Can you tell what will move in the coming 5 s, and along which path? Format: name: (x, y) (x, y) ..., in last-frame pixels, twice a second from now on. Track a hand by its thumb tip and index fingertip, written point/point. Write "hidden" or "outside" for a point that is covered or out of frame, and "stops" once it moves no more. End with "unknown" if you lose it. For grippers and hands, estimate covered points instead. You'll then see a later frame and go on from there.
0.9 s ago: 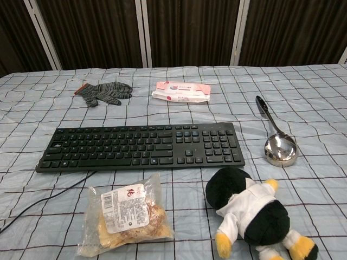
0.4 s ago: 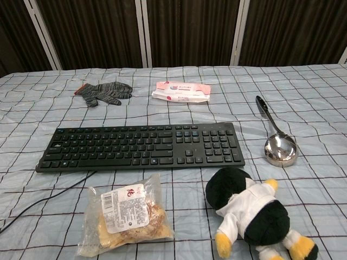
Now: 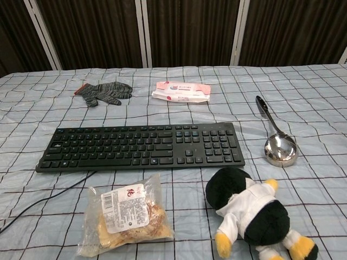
left robot hand: outside outside (0, 101)/(38, 89) (28, 116)/(58, 108) (40, 124)/(65, 118) (44, 131)/(67, 126) (48, 135)/(70, 129) (54, 135)/(75, 130) (53, 136)/(74, 130) (56, 139)/(76, 131) (52, 141)/(74, 132)

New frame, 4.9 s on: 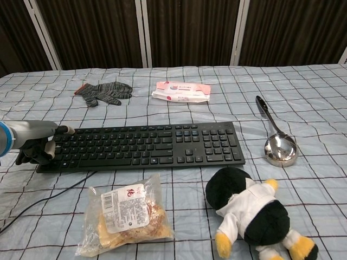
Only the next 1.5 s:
left robot hand: (52, 142)/(74, 133) (54, 139)/(75, 131) (40, 106)/(69, 98) outside

